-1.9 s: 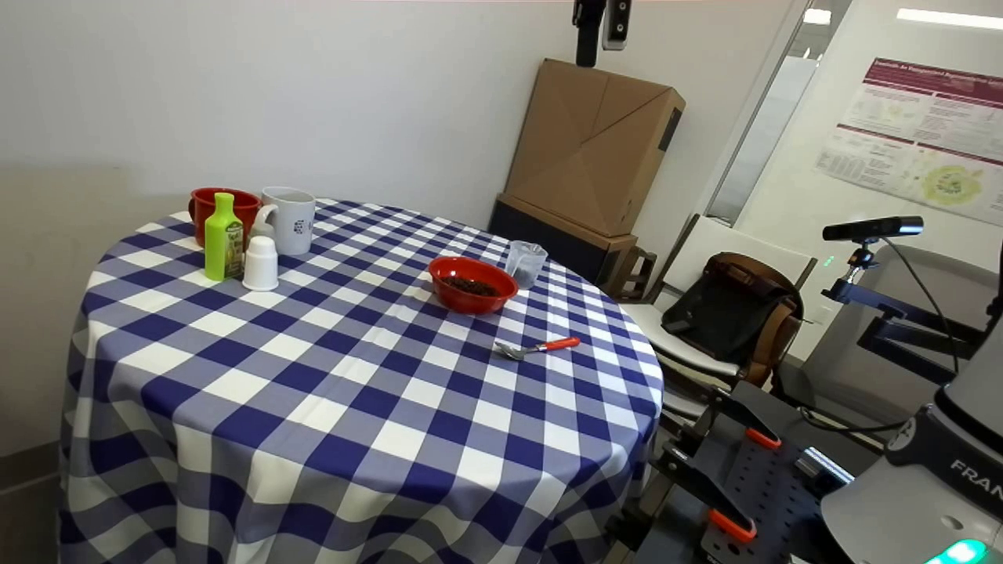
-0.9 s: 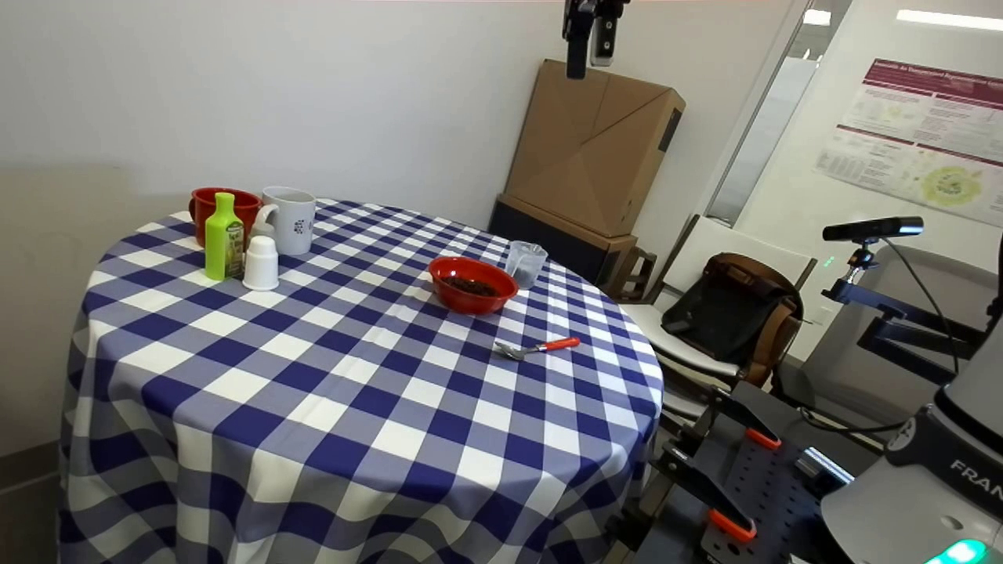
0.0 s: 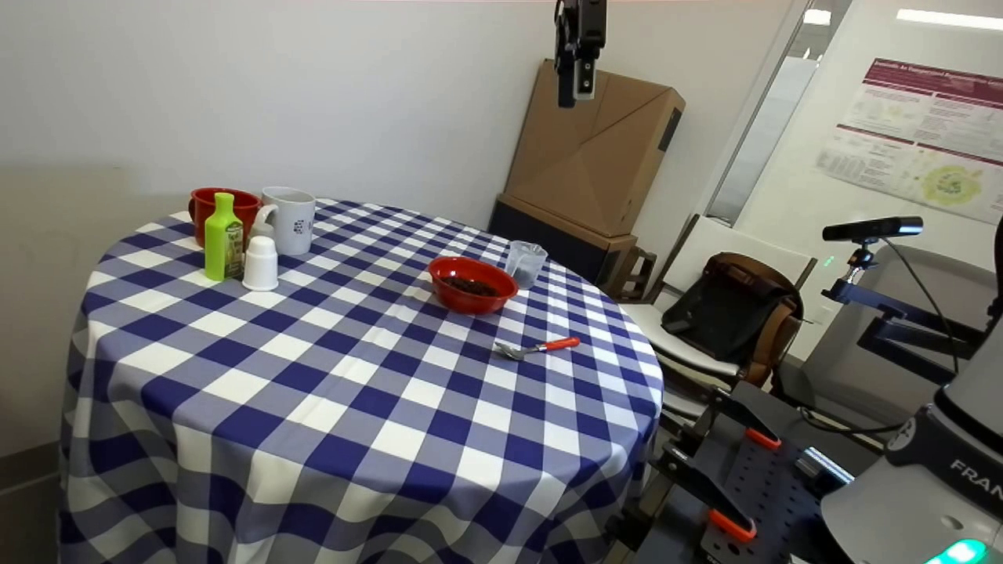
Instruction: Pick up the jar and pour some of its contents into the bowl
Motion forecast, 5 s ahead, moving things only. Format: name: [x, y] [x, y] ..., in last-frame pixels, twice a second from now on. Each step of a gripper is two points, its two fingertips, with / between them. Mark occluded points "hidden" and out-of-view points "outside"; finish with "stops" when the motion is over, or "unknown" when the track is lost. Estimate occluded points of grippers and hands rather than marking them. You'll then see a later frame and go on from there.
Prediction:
gripper: [567, 107]/[582, 102] [563, 102]/[578, 98] [563, 102]/[578, 98] [557, 113]/[561, 115] [550, 140]/[565, 139] [543, 143]/[563, 140] [517, 144]/[535, 156] [485, 154]/[500, 176] [490, 189]/[508, 207] [493, 208]/[519, 224] [492, 212]/[521, 227]

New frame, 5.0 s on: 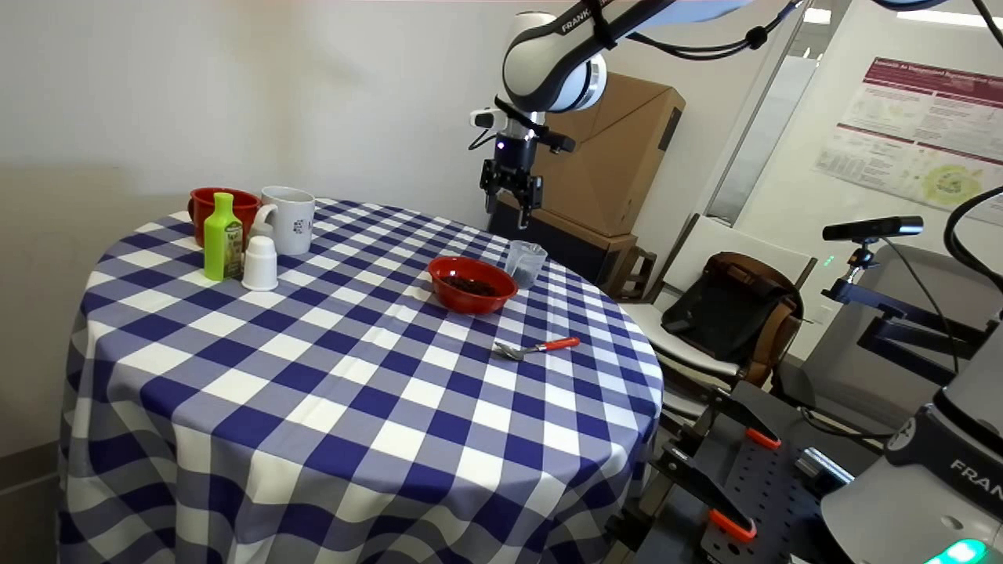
clear plastic measuring jug: [525, 263] [525, 263] [525, 263] [525, 263] [525, 263] [525, 263] [525, 263] [520, 262] [516, 260] [511, 251] [495, 236]
gripper: [492, 212]/[521, 227] [492, 220]/[526, 232] [500, 228]/[539, 237] [500, 243]/[537, 253] [499, 260]/[535, 270] [497, 260]/[534, 270] [492, 261]/[525, 270] [500, 267]/[511, 271] [500, 268]/[510, 270] [495, 255]/[504, 258] [477, 233]/[486, 237]

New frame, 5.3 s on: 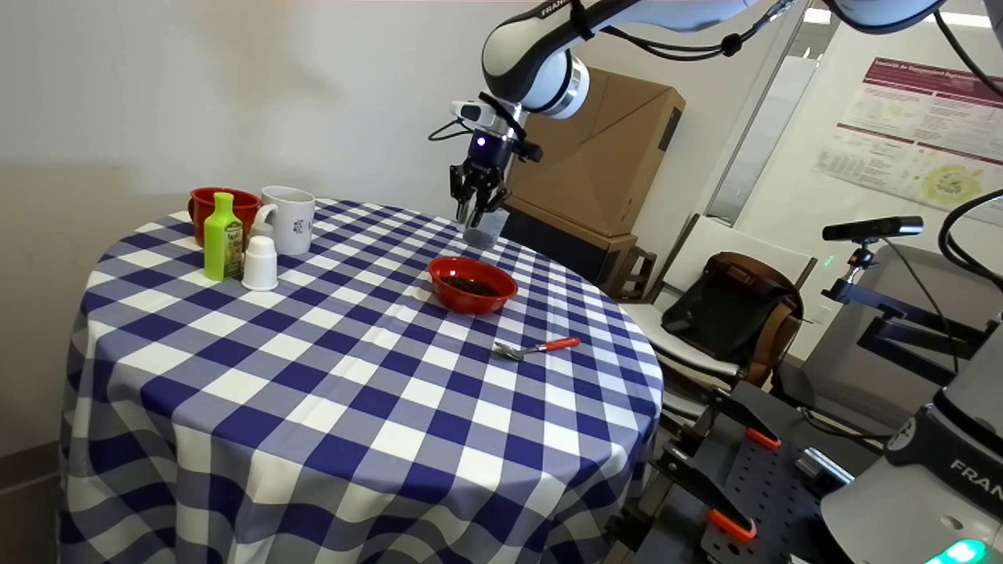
clear plastic measuring jug: [484, 226] [472, 222] [460, 219] [450, 217] [453, 223] [456, 228] [464, 231] [473, 233] [472, 237] [469, 236] [467, 227]
gripper: [462, 224]/[471, 228] [454, 219]/[464, 223] [439, 217]/[452, 220] [433, 210]/[446, 212] [441, 212]/[454, 214] [438, 217]/[450, 218] [443, 207]/[455, 208] [461, 209]/[473, 210] [458, 208]/[470, 210] [460, 208]/[472, 210] [459, 192]/[471, 194]

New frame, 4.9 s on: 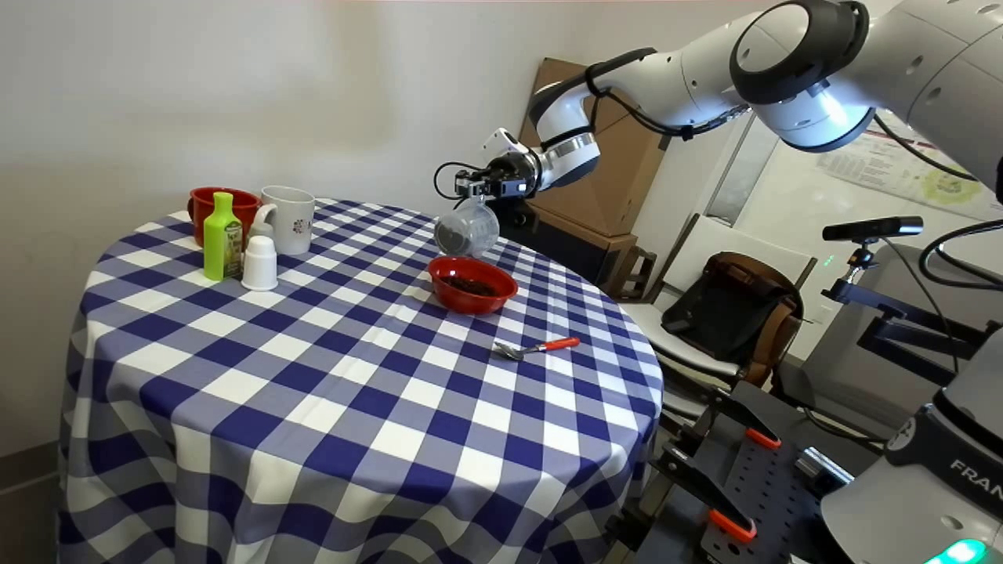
clear plastic measuring jug: [467, 229] [467, 213] [470, 208] [472, 205] [472, 197] [471, 195] [469, 197] [462, 207] [448, 217] [434, 224] [456, 229]
gripper: [459, 196]/[470, 197] [463, 174]/[474, 176] [468, 170]/[480, 172] [469, 167]/[481, 169] [470, 159]/[482, 161] [470, 155]/[482, 157] [469, 158]/[481, 159] [457, 168]/[469, 169] [434, 184]/[444, 186] [414, 199]/[423, 201] [424, 212]/[432, 216]

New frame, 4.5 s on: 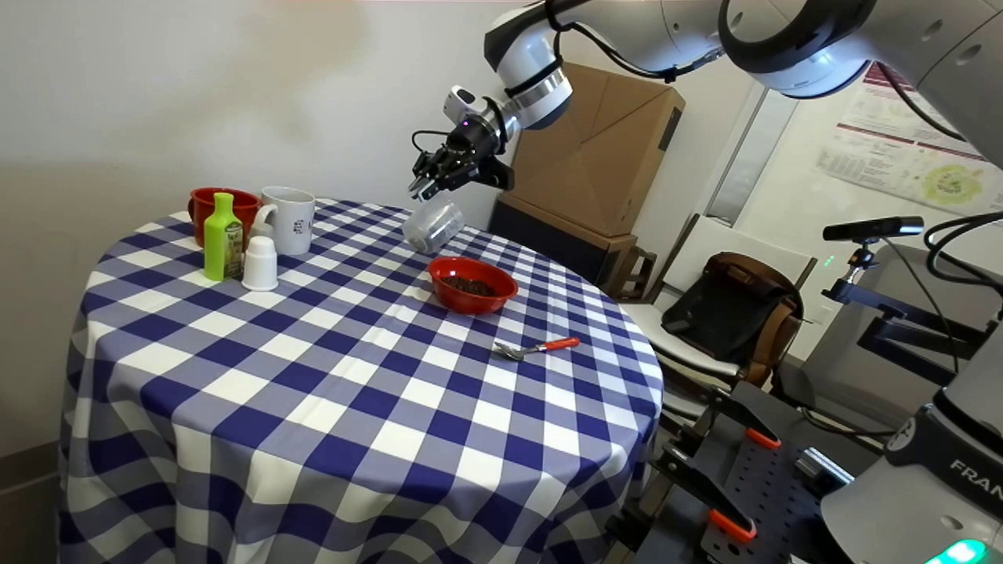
clear plastic measuring jug: [433, 224] [458, 230] [483, 235] [503, 241] [501, 249] stops
gripper: [413, 200]/[422, 202] [426, 212]/[433, 216] [457, 221]/[463, 225] [483, 243]/[488, 247] [477, 251]/[483, 255] [477, 244]/[489, 256] [469, 209]/[486, 227] [472, 178]/[479, 196] [475, 146]/[464, 156] [524, 126]/[499, 125] [544, 126]/[509, 119]

